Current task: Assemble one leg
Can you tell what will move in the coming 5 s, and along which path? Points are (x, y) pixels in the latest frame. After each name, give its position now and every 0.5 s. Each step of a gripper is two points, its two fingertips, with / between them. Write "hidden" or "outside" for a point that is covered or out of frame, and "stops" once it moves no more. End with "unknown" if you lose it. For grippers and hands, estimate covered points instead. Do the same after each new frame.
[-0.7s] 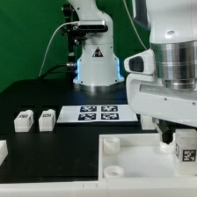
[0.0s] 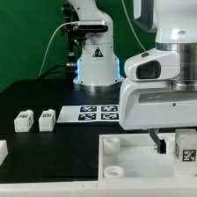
gripper: (166, 152)/outside (178, 151)/outside (177, 147)/(190, 154) (184, 146)/(189, 155) (180, 141)/outside (171, 144)/outside (166, 149)/outside (176, 149)/(195, 152) (177, 146)/(187, 155) (181, 144)/(182, 154) (182, 142)/(182, 155)

